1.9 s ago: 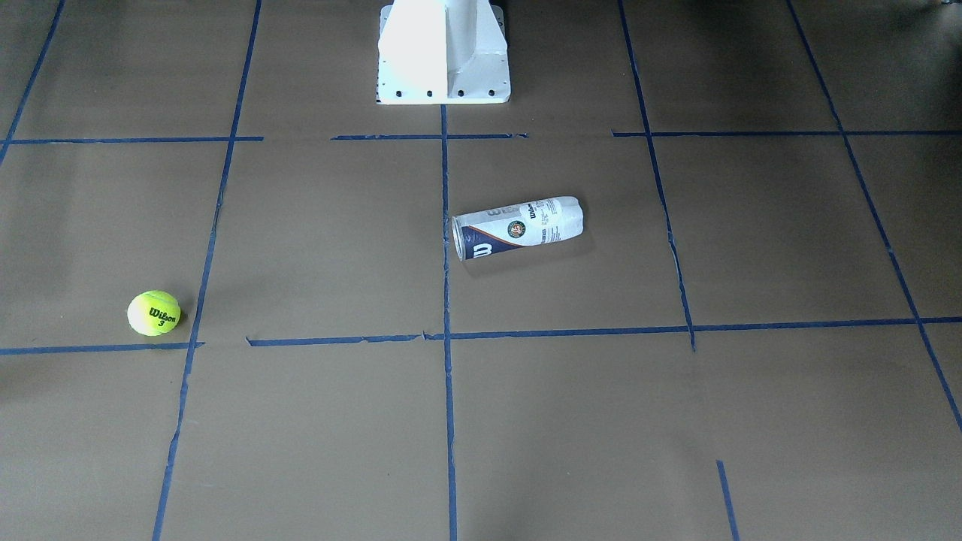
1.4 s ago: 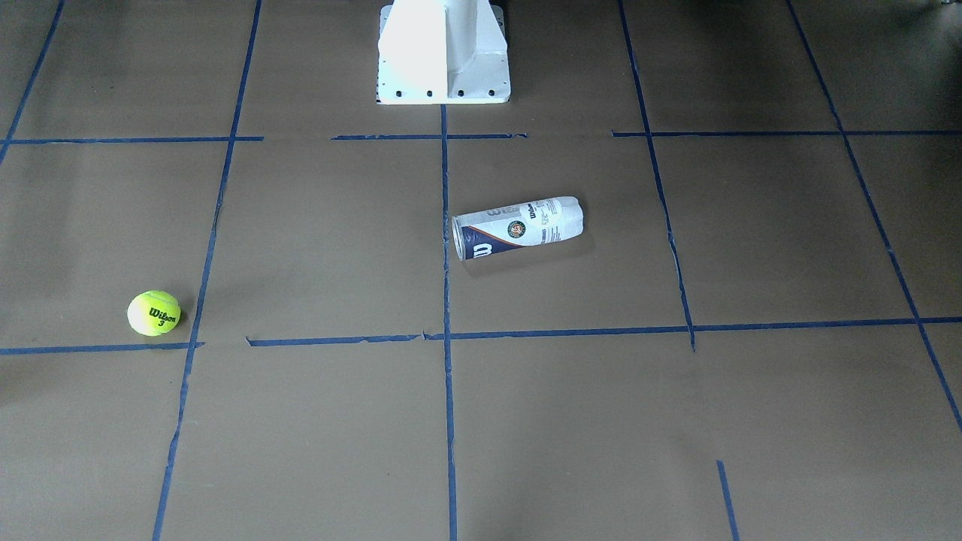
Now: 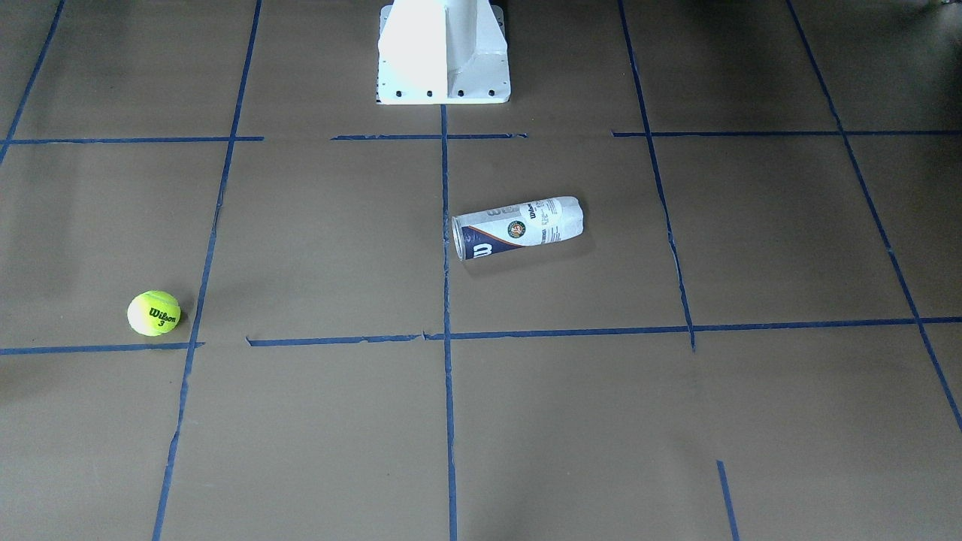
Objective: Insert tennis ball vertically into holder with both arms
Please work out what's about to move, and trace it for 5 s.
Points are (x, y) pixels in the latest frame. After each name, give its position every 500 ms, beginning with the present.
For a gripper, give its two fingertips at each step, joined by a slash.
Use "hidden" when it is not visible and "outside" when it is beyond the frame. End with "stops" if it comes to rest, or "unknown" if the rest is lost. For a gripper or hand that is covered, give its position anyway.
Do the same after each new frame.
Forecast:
robot's left gripper: outside outside outside outside/(919, 203) (841, 267)/(786, 229) (662, 265)/(619, 219) (536, 244)/(507, 199) (491, 250)/(474, 204) (479, 245)/(470, 203) (473, 250)/(466, 210) (473, 267)/(466, 228)

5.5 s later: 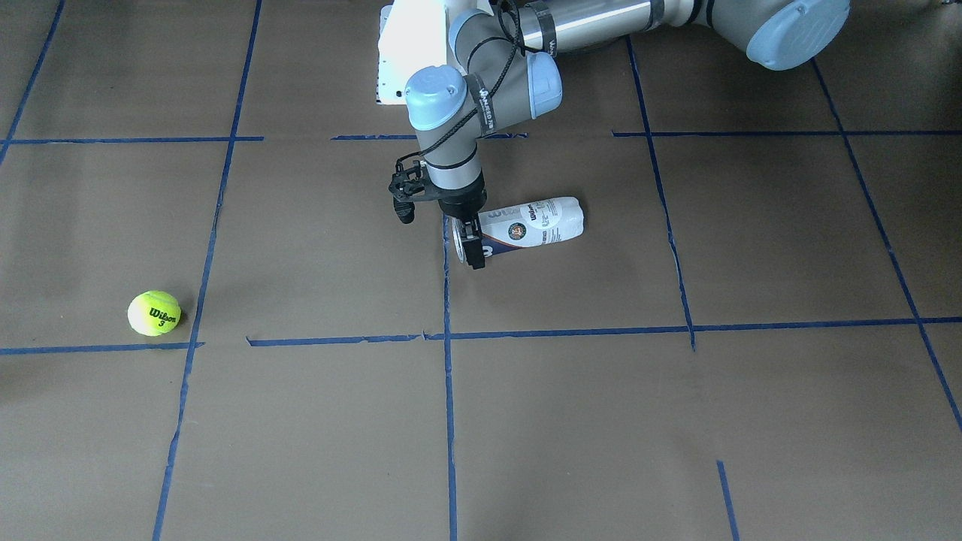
white tennis ball can: (517, 227) (514, 228) (511, 230) (476, 229) (441, 230) (415, 234) (429, 238) (442, 242) stops
robot's left gripper: (478, 269)/(471, 231) (483, 269)/(477, 236) (474, 264)/(469, 236) (427, 259)/(412, 231) (401, 257)/(369, 228) (421, 253)/(383, 226) (446, 259)/(408, 233) stops
robot's right gripper: outside outside outside outside outside outside outside (24, 230)/outside (105, 265)/(36, 274) (146, 288)/(82, 296) (170, 306)/(108, 315)

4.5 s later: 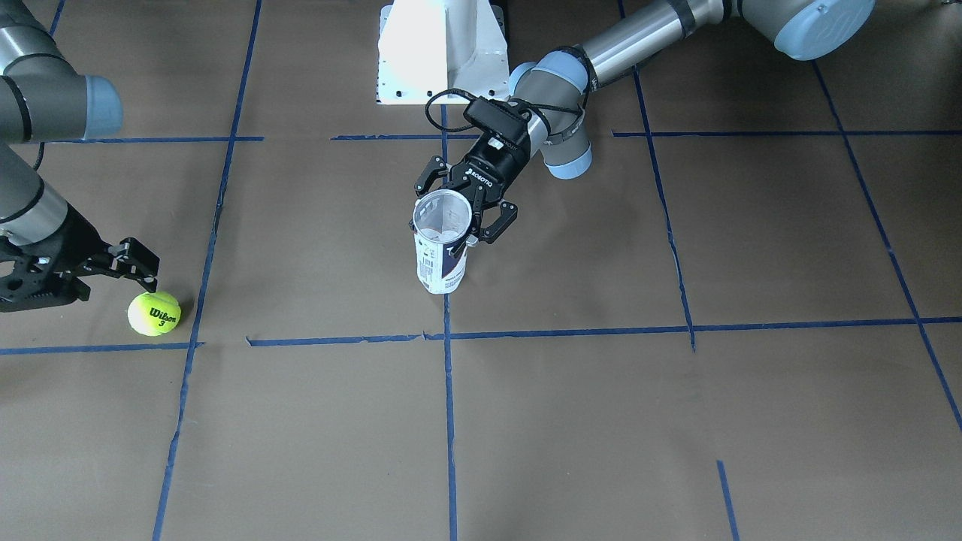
yellow tennis ball: (153, 313) (157, 312) (161, 311) (165, 310) (222, 283) (318, 243) (365, 229) (398, 223) (432, 217) hidden hidden
robot's right gripper: (146, 288)/(82, 296) (170, 306)/(108, 315) (182, 313)/(122, 322) (184, 313)/(141, 320) (274, 275)/(232, 280) (397, 223)/(355, 226) (456, 204)/(414, 206) (463, 201)/(421, 204) (466, 199)/(416, 201) (452, 202)/(392, 205) (272, 268)/(208, 273)

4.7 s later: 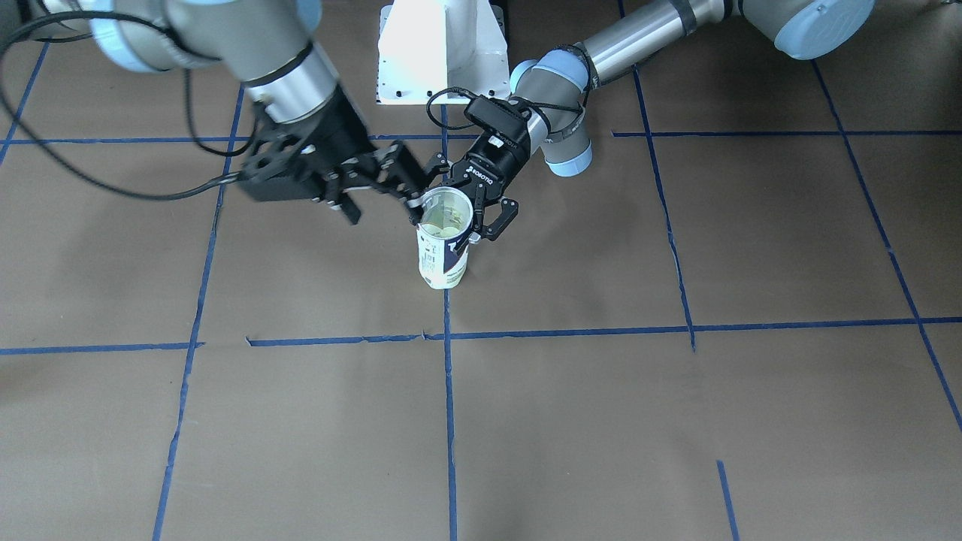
yellow tennis ball: hidden hidden hidden hidden hidden hidden hidden hidden (112, 275) (300, 221) (437, 187)
robot's right gripper: (412, 220)/(352, 223) (181, 298)/(113, 304) outside outside outside outside outside outside (203, 241)/(158, 250) (397, 187)/(355, 195) (470, 187)/(426, 192)

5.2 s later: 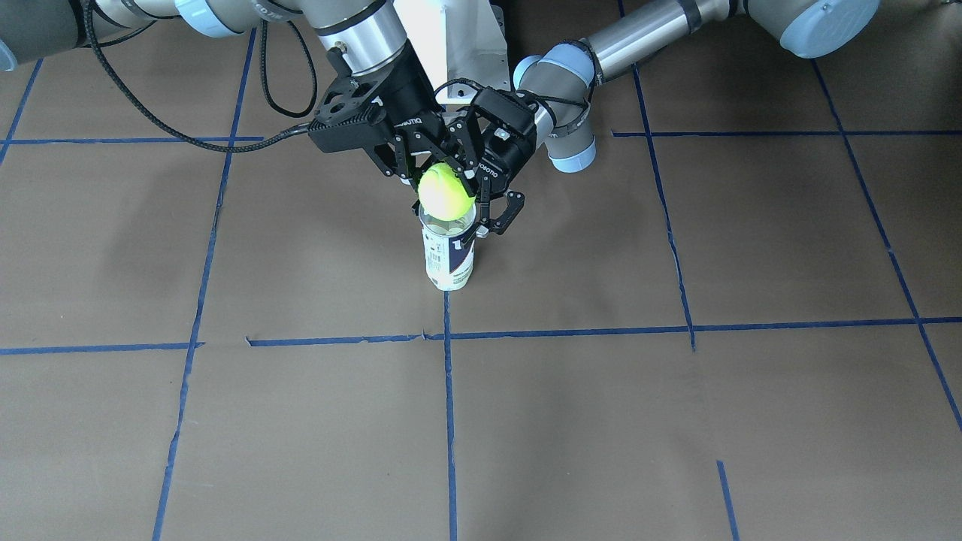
yellow tennis ball: (445, 191) (446, 211) (446, 222) (446, 232) (446, 240) stops
robot's left gripper: (460, 249)/(414, 217) (460, 249)/(414, 217) (460, 248)/(414, 216) (454, 224)/(402, 185) (485, 190)/(427, 145) (583, 237)/(513, 200) (761, 326)/(687, 296) (951, 333)/(879, 313) outside/(959, 267) outside outside
robot's right gripper: (473, 192)/(430, 196) (480, 189)/(421, 194) (477, 184)/(416, 191) (408, 192)/(343, 200) (234, 234)/(172, 238) (73, 263)/(7, 267) outside outside outside outside outside

